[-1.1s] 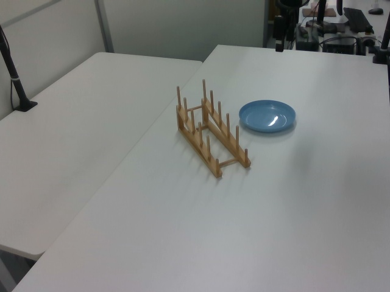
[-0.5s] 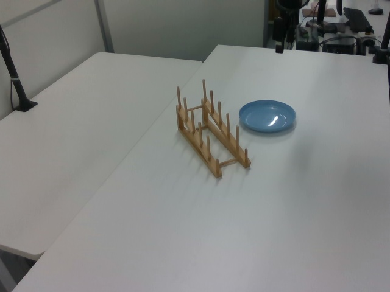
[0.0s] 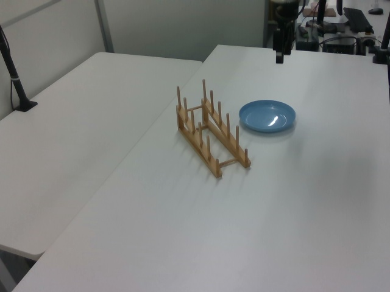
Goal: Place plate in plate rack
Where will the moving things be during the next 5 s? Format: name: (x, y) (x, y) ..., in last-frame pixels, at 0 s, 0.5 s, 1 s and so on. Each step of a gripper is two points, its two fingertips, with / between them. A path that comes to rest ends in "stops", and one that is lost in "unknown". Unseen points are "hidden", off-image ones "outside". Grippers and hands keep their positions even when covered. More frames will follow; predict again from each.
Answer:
blue plate: (267, 116) (267, 116) (267, 116) (267, 116) (267, 115) (265, 105) (260, 64) (230, 28) (205, 32) (192, 45) (188, 58)
gripper: (287, 55)/(280, 64) (285, 75)/(279, 82) (279, 91)/(275, 97) (275, 97)/(272, 102) (273, 101)/(272, 102) (270, 98)/(270, 98) (267, 41)/(267, 41) (238, 2)/(238, 3) (214, 2)/(214, 3) (202, 16)/(201, 17) (196, 28)/(196, 29)

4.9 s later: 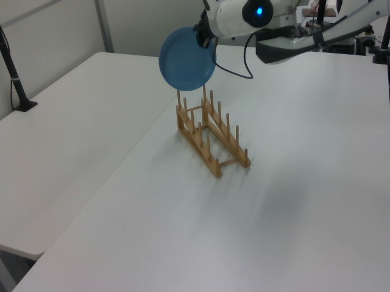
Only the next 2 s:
blue plate: (188, 58) (187, 57) (193, 74) (197, 82) (197, 84)
gripper: (196, 28)/(196, 29) (195, 27)/(195, 28) (196, 41)/(195, 44) (199, 38)/(192, 60) (211, 54)/(188, 62)

